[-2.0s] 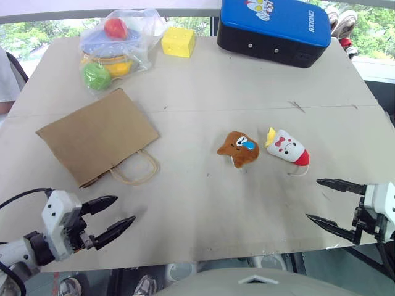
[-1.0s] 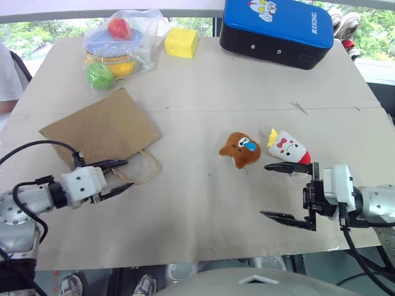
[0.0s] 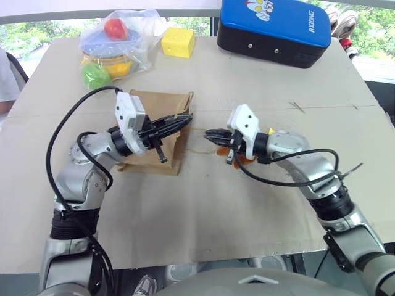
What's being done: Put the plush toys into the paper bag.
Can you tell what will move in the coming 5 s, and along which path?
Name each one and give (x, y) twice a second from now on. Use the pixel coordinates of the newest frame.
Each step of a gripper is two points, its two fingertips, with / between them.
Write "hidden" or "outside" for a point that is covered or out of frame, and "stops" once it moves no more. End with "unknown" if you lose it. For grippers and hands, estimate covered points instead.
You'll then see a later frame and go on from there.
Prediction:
brown paper bag: (154, 133) (158, 137) (157, 137) (152, 136) (149, 134) (149, 137) (150, 136) (145, 141) (141, 147) (146, 147) (147, 146)
brown bear plush toy: (240, 149) (240, 149) (240, 149) (240, 149) (240, 149) (240, 149) (247, 144) (211, 141) (164, 153) (169, 155) (171, 154)
left gripper: (192, 115)/(193, 117) (192, 113)/(193, 116) (189, 107)/(189, 110) (166, 93)/(167, 95) (165, 98)/(167, 101) (173, 104)/(174, 106) (174, 101)/(175, 104) (177, 100)/(177, 103) (179, 99)/(180, 101) (181, 118)/(183, 120) (187, 116)/(188, 118)
right gripper: (205, 131)/(204, 136) (154, 151)/(154, 155) (154, 155)/(154, 159) (164, 156)/(164, 160) (174, 123)/(169, 138) (239, 122)/(226, 152) (244, 139)/(241, 145) (204, 132)/(202, 143) (150, 141)/(152, 157) (201, 116)/(195, 142) (301, 134)/(283, 157)

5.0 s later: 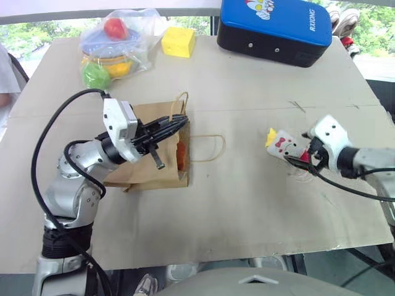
brown paper bag: (147, 146) (147, 146) (147, 145) (151, 151) (144, 179) (145, 180) (145, 179) (168, 153) (167, 141) (145, 137) (136, 142)
brown bear plush toy: (171, 154) (170, 154) (170, 153) (175, 152) hidden hidden hidden (178, 141) hidden (148, 135) (139, 141)
white plush toy with red cap: (287, 147) (276, 147) (233, 126) (176, 142) (171, 151) (180, 152) (191, 163) (207, 152) (209, 151) (205, 150) (205, 149)
left gripper: (187, 116)/(188, 118) (187, 113)/(188, 116) (186, 110)/(186, 113) (191, 108)/(192, 111) (188, 114)/(189, 117) (183, 121)/(184, 123) (180, 120)/(181, 123) (176, 101)/(177, 104) (159, 88)/(161, 91) (131, 77)/(131, 81) (142, 102)/(143, 105)
right gripper: (301, 134)/(283, 157) (293, 145)/(291, 150) (254, 124)/(253, 129) (188, 132)/(189, 140) (170, 142)/(175, 165) (218, 129)/(211, 147) (198, 147)/(197, 151) (207, 98)/(206, 101) (214, 91)/(212, 95) (212, 117)/(208, 122) (216, 142)/(203, 154)

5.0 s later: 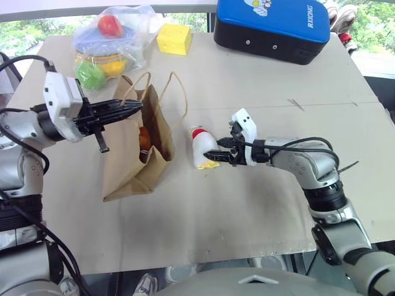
brown paper bag: (136, 142) (138, 141) (153, 141) (153, 140) (152, 140) (151, 139) (152, 138) (152, 138) (173, 120) (194, 114) (196, 111)
brown bear plush toy: (139, 141) (141, 139) hidden hidden hidden (160, 147) (162, 146) (162, 146) (176, 137) (187, 131) hidden
white plush toy with red cap: (205, 149) (219, 136) (193, 81) (186, 111) (187, 126) (187, 141) (187, 144) (187, 146) (177, 120) (181, 119) (184, 113)
left gripper: (142, 102)/(143, 105) (142, 96)/(143, 99) (168, 86)/(169, 89) (171, 86)/(172, 89) (173, 89)/(174, 92) (176, 92)/(177, 95) (178, 91)/(179, 94) (178, 91)/(179, 94) (155, 65)/(157, 67) (152, 62)/(155, 67) (155, 86)/(163, 96)
right gripper: (216, 142)/(203, 154) (223, 139)/(219, 142) (197, 87)/(194, 90) (194, 107)/(189, 118) (200, 112)/(193, 132) (206, 118)/(196, 147) (225, 138)/(212, 152) (220, 154)/(218, 156) (220, 83)/(218, 87) (221, 77)/(219, 82) (216, 103)/(215, 107)

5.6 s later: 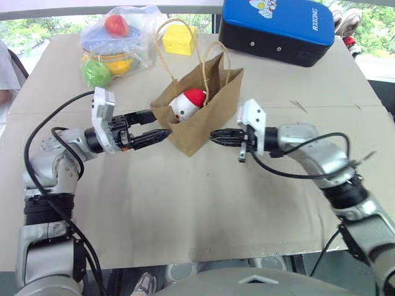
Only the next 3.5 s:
brown paper bag: (199, 106) (208, 103) (217, 100) (223, 100) (227, 98) (226, 113) (220, 139) (218, 141)
white plush toy with red cap: (187, 105) (194, 101) (204, 97) hidden hidden hidden (210, 127) (210, 131)
left gripper: (158, 114)/(172, 131) (171, 111)/(186, 129) (178, 100)/(199, 118) (187, 98)/(200, 106) (192, 99)/(197, 101) (189, 107)/(192, 109) (176, 118)/(183, 129) (161, 115)/(173, 138)
right gripper: (210, 134)/(209, 138) (188, 125)/(187, 128) (189, 128)/(189, 132) (200, 130)/(199, 134) (217, 129)/(216, 134) (256, 136)/(250, 152) (298, 145)/(284, 181) (308, 139)/(292, 177)

